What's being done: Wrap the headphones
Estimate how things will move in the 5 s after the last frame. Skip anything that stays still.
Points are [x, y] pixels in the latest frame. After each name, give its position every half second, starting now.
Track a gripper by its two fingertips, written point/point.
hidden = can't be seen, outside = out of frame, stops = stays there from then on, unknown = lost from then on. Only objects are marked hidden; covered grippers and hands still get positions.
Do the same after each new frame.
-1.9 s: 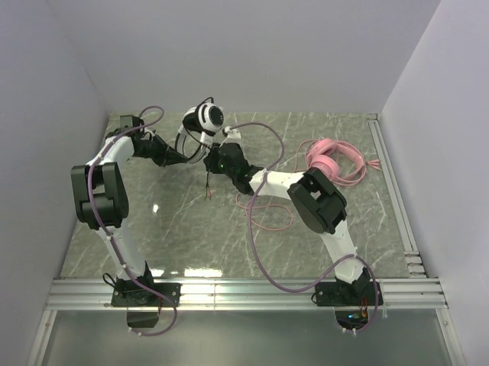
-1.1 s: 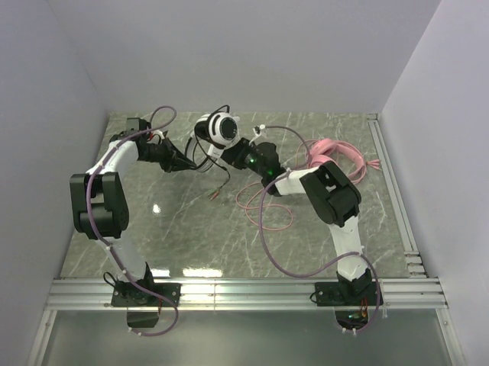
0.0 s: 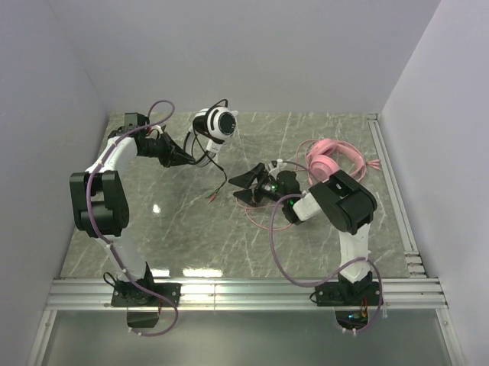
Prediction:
white and black headphones: [210, 134] [210, 134] [211, 135] [212, 136] [223, 141] [223, 148] [218, 157] stops
left gripper: [195, 159]/[193, 162] [195, 159]/[193, 162] [195, 159]/[193, 162] [194, 158]/[193, 161] [201, 158]/[199, 161] [199, 163]/[196, 165] [194, 169]/[191, 171] [191, 168]/[185, 172] [189, 154]/[168, 165] [198, 156]/[179, 169] [211, 165]/[201, 178]
right gripper: [228, 181]/[234, 194] [214, 175]/[217, 183] [213, 166]/[215, 171] [221, 153]/[223, 158] [240, 136]/[242, 143] [232, 129]/[239, 144] [242, 126]/[244, 140] [249, 116]/[252, 129] [254, 104]/[263, 117] [284, 121]/[294, 133] [321, 148]/[330, 160]

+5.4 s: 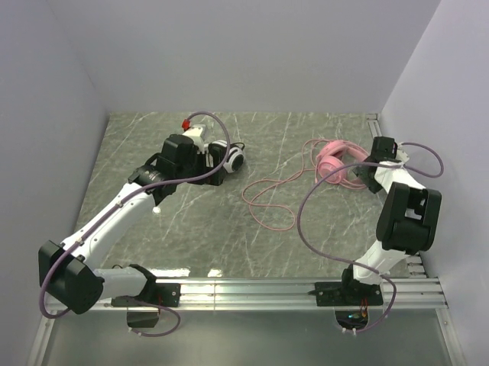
pink headphones: [344, 163] [344, 163] [344, 163] [342, 164] [340, 165] [327, 174] [318, 180] [318, 180] [317, 180] [314, 180] [299, 186]
left gripper: [223, 172]/[220, 185] [225, 173]/[222, 187] [228, 175]/[225, 188] [229, 175]/[225, 188] [230, 176]/[226, 189] [231, 177]/[227, 190] [232, 178]/[228, 191] [233, 179]/[229, 192] [233, 180]/[230, 193] [235, 181]/[230, 194] [243, 178]/[245, 202]
right gripper: [354, 171]/[362, 183] [364, 155]/[374, 169] [362, 156]/[373, 168] [359, 164]/[368, 176] [357, 172]/[363, 183] [344, 184]/[352, 195] [332, 190]/[341, 201] [334, 188]/[345, 199] [337, 188]/[346, 197] [336, 190]/[342, 196] [325, 193]/[330, 199]

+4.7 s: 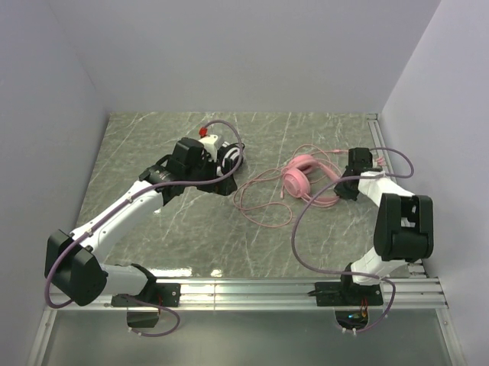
pink headphones: [311, 180] [294, 189] [294, 193] [290, 197] [290, 200] [289, 203] [289, 206] [289, 206] [289, 206] [288, 204] [295, 185]
left gripper: [235, 181]/[231, 194] [257, 178]/[260, 210] [299, 183]/[298, 232] [299, 174]/[293, 220] [299, 186]/[293, 225] [300, 198]/[294, 231] [300, 211]/[295, 236] [300, 213]/[294, 237] [298, 214]/[293, 236] [302, 200]/[293, 239] [278, 188]/[277, 214]
right gripper: [335, 190]/[340, 196] [322, 196]/[325, 201] [322, 200]/[325, 204] [320, 200]/[324, 205] [318, 203]/[322, 208] [317, 206]/[320, 212] [315, 210]/[319, 215] [307, 208]/[316, 216] [306, 210]/[314, 217] [312, 205]/[317, 212] [321, 191]/[325, 197]

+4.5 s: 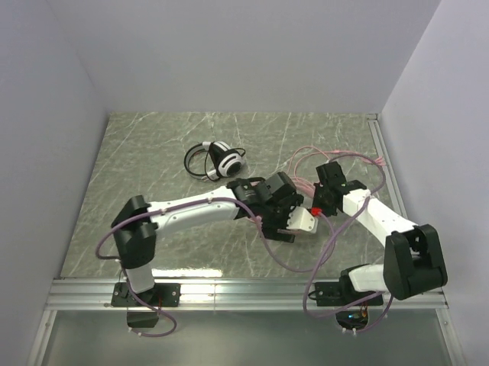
pink headphones: [288, 204] [295, 184] [303, 164] [305, 154] [307, 146] [308, 138] [311, 134] [316, 131] stops
left gripper: [302, 199]/[293, 239] [276, 187]/[275, 212] [251, 175]/[258, 185] [251, 174]/[260, 185] [259, 175]/[269, 192] [267, 177]/[278, 199] [218, 171]/[239, 185] [262, 178]/[285, 196] [269, 163]/[295, 172] [268, 156]/[288, 160] [280, 156]/[285, 158]
right gripper: [313, 205]/[317, 212] [321, 190]/[325, 196] [330, 175]/[333, 180] [329, 166]/[332, 171] [325, 160]/[328, 164] [322, 154]/[325, 157] [323, 150]/[326, 153] [326, 149]/[329, 153] [327, 151]/[330, 155] [326, 152]/[329, 156] [323, 152]/[326, 156]

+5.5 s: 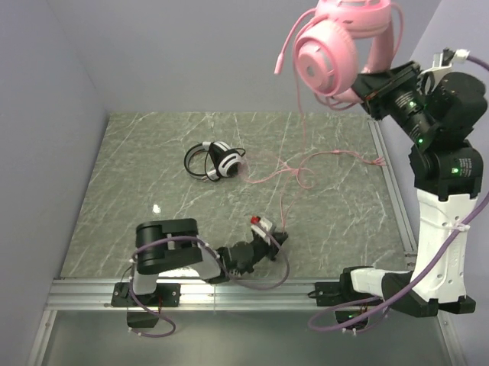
pink headphones: [346, 47] [351, 53] [356, 59] [344, 104] [337, 129] [333, 137] [343, 129] [354, 125] [356, 129] [331, 146] [315, 160]
left gripper: [284, 233]/[288, 236] [261, 229]/[273, 236] [238, 226]/[258, 237] [242, 179]/[264, 197] [279, 148]/[298, 170] [300, 153]/[303, 160] [315, 186]/[317, 192] [326, 209]/[328, 215] [332, 228]/[333, 233] [322, 221]/[323, 226] [316, 199]/[316, 204]
right gripper: [352, 82]/[354, 88] [351, 89]/[353, 95] [350, 96]/[353, 101] [344, 133]/[347, 138] [340, 154]/[343, 158] [334, 161]/[337, 166] [340, 159]/[343, 164] [353, 161]/[355, 166] [360, 165]/[361, 170] [345, 173]/[347, 178] [334, 177]/[336, 182]

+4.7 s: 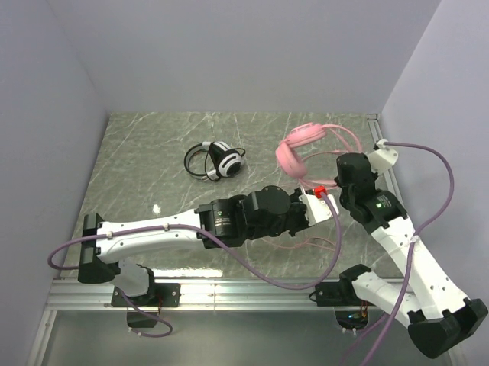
pink headphones: [317, 155] [312, 165] [306, 168] [299, 172] [296, 180] [284, 186] [281, 187] [276, 187] [275, 210] [276, 205] [276, 198]
left gripper: [316, 207]/[316, 213] [316, 191]/[316, 197] [308, 185]/[310, 190] [296, 175]/[300, 179] [288, 158]/[291, 162] [281, 140]/[284, 144] [279, 142]/[281, 146] [276, 135]/[275, 139] [272, 124]/[271, 129] [280, 132]/[280, 137] [289, 141]/[289, 147]
right gripper: [335, 177]/[338, 182] [333, 177]/[335, 182] [323, 182]/[327, 187] [326, 180]/[329, 185] [328, 187]/[330, 193] [315, 182]/[318, 188] [307, 181]/[311, 185] [304, 181]/[307, 185] [294, 189]/[297, 194] [294, 184]/[297, 188] [295, 177]/[298, 182]

